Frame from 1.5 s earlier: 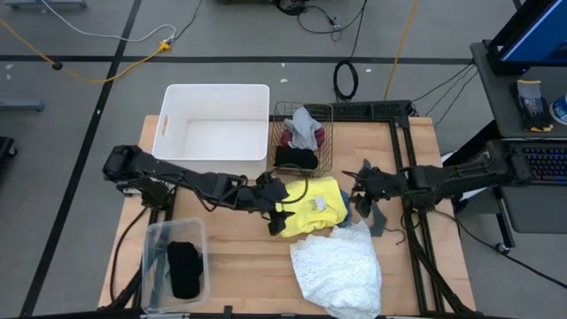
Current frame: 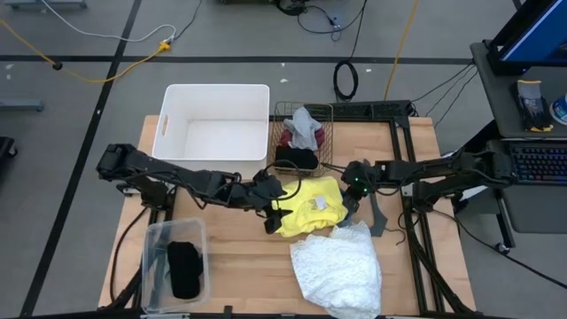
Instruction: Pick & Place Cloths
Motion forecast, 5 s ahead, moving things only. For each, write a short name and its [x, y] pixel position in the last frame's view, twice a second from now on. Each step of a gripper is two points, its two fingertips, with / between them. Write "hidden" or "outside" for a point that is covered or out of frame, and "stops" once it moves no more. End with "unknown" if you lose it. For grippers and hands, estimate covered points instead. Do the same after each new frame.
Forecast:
blue cloth: [346, 208] [339, 198] [333, 187] [312, 197] [301, 202] [298, 201] [297, 201] [282, 213] [259, 232] [210, 248] [162, 259]
robot's left gripper: [287, 193]/[292, 211] [288, 194]/[294, 210] [293, 194]/[298, 212] [301, 187]/[306, 206] [304, 186]/[309, 206] [305, 182]/[310, 201] [308, 189]/[309, 195] [304, 213]/[304, 214] [272, 232]/[272, 232] [227, 245]/[227, 245] [179, 248]/[179, 248]
robot's right gripper: [343, 192]/[343, 192] [342, 184]/[343, 184] [333, 174]/[333, 174] [319, 186]/[319, 186] [307, 200]/[307, 200] [302, 208]/[302, 208] [301, 212]/[301, 212] [308, 223]/[305, 219] [311, 232]/[306, 226] [309, 229]/[305, 223] [309, 228]/[305, 222]

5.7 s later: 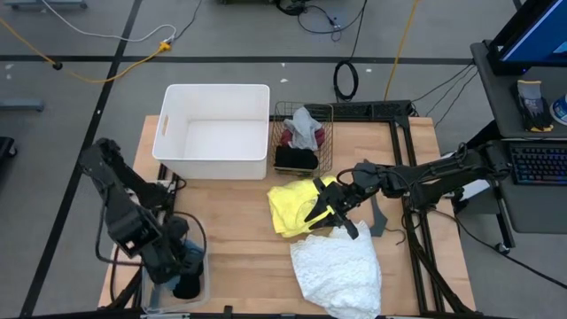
blue cloth: [180, 266] [181, 271] stops
robot's left gripper: [180, 260]/[181, 260] [181, 264]/[181, 264] [181, 263]/[183, 264] [171, 268]/[182, 270] [174, 267]/[187, 269] [215, 235]/[220, 240] [229, 214]/[234, 221] [232, 207]/[238, 215] stops
robot's right gripper: [309, 228]/[305, 222] [309, 228]/[305, 222] [309, 228]/[305, 222] [309, 228]/[305, 222] [310, 229]/[306, 223] [311, 225]/[309, 219] [330, 209]/[331, 200] [332, 193]/[337, 181] [330, 190]/[336, 179] [326, 197]/[331, 187] [329, 192]/[329, 192]

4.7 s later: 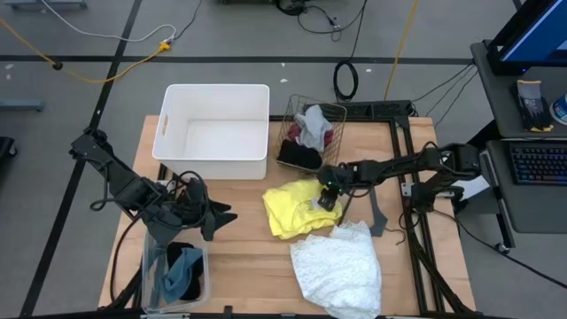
robot's right gripper: [328, 196]/[332, 189] [329, 189]/[329, 189] [329, 194]/[329, 194] [315, 186]/[315, 186] [316, 182]/[317, 175] [315, 181]/[316, 170] [314, 177]/[315, 171] [325, 179]/[325, 178] [328, 176]/[328, 175] [326, 177]/[326, 170] [326, 195]/[325, 182]

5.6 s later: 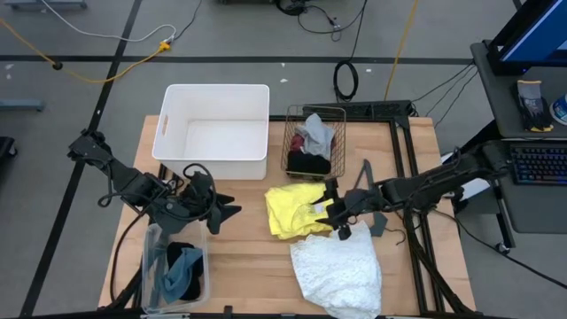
yellow shirt: [303, 210] [303, 210] [303, 210] [303, 210] [304, 210] [298, 206] [290, 201] [282, 210] [278, 218] [278, 222] [282, 224]
robot's left gripper: [235, 199]/[242, 208] [235, 199]/[242, 208] [236, 201]/[242, 210] [236, 201]/[242, 210] [236, 200]/[242, 211] [236, 200]/[242, 211] [248, 190]/[252, 203] [261, 187]/[263, 198] [277, 199]/[277, 210] [282, 207]/[280, 216] [288, 214]/[286, 217]
robot's right gripper: [315, 219]/[311, 204] [310, 219]/[307, 203] [309, 214]/[308, 199] [313, 212]/[313, 206] [311, 211]/[311, 210] [308, 198]/[308, 196] [304, 193]/[304, 191] [292, 205]/[292, 203] [281, 210]/[281, 209] [279, 205]/[278, 203] [278, 202]/[278, 200]

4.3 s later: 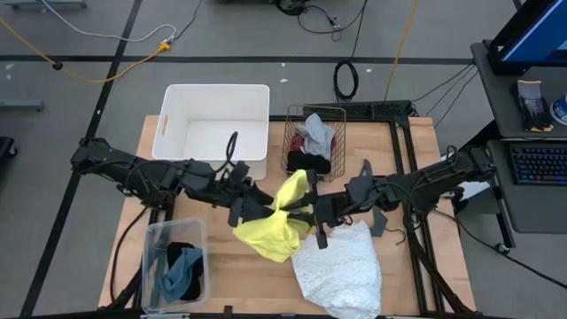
yellow shirt: [276, 221] [282, 224] [282, 224] [275, 211] [262, 188] [241, 145] [221, 122] [222, 124] [227, 133] [230, 139] [230, 139]
robot's left gripper: [277, 204]/[275, 215] [288, 213]/[286, 220] [286, 218]/[286, 218] [277, 204]/[277, 205] [263, 179]/[263, 179] [241, 134]/[241, 134] [214, 103]/[214, 103] [220, 108]/[220, 108] [228, 119]/[228, 119] [231, 127]/[232, 128] [230, 131]/[241, 131]
robot's right gripper: [280, 210]/[279, 208] [278, 203]/[278, 201] [278, 202]/[278, 200] [279, 209]/[278, 198] [282, 194]/[287, 175] [294, 182]/[301, 162] [298, 178]/[304, 159] [297, 174]/[304, 156] [299, 173]/[305, 155] [299, 173]/[305, 155] [309, 187]/[313, 171]

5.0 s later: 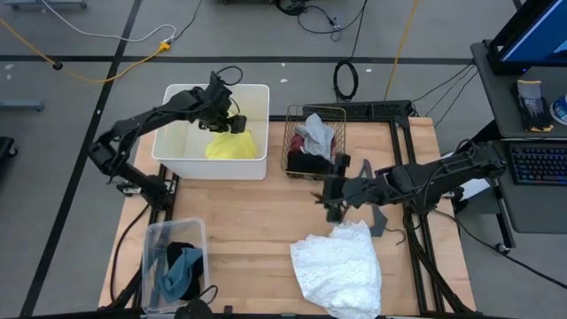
white lace garment: [339, 269] [339, 269] [339, 269] [339, 270] [338, 272] [334, 270] [332, 258] [326, 238] [315, 217] [313, 203] [299, 220]
robot's left gripper: [230, 131]/[241, 131] [231, 125]/[243, 127] [230, 115]/[235, 123] [229, 125]/[226, 141] [238, 139]/[232, 157] [259, 160]/[253, 178] [260, 162]/[254, 180] [260, 164]/[254, 180] [268, 179]/[262, 195] [285, 199]/[276, 213] [305, 201]/[299, 216]
robot's right gripper: [309, 187]/[313, 171] [337, 229]/[335, 214] [341, 245]/[337, 231] [334, 251]/[330, 238] [331, 251]/[328, 238] [328, 241]/[327, 234] [328, 228]/[328, 227] [331, 224]/[331, 223] [333, 210]/[333, 209] [328, 195]/[328, 195] [298, 205]/[298, 204]

